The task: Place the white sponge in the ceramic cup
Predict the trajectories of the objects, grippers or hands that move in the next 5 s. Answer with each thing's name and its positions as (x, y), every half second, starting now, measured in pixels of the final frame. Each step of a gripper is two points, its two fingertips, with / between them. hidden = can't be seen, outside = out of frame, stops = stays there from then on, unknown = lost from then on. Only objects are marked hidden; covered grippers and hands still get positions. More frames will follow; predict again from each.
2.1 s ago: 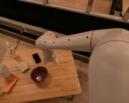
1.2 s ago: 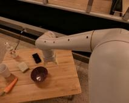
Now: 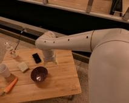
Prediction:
robot's right gripper: (46, 67)/(58, 66) (45, 67)/(58, 65) (38, 65)/(51, 60) (30, 62)/(43, 56) (24, 61)/(36, 54) (19, 62)/(31, 55) (16, 63)/(28, 56) (16, 64)/(27, 57) (17, 66)/(27, 58) (15, 65)/(25, 58) (15, 65)/(25, 58)

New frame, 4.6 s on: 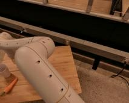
robot's right gripper: (15, 65)/(25, 58) (15, 66)/(25, 59) (15, 67)/(25, 60) (16, 68)/(25, 60) (16, 67)/(25, 60) (16, 67)/(25, 60) (16, 68)/(25, 61) (17, 69)/(25, 61) (17, 69)/(26, 62) (20, 68)/(24, 64) (22, 67)/(23, 66)

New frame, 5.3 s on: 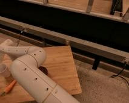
white sponge: hidden hidden (19, 57) (15, 59) (11, 60) (8, 62) (7, 63) (5, 64) (3, 65) (2, 65) (1, 66)
robot's right gripper: (23, 65)/(24, 64) (22, 58)/(23, 58) (16, 54)/(17, 53) (10, 55)/(12, 54) (4, 58)/(6, 57) (2, 59)/(3, 58) (0, 61)/(2, 60) outside outside outside outside

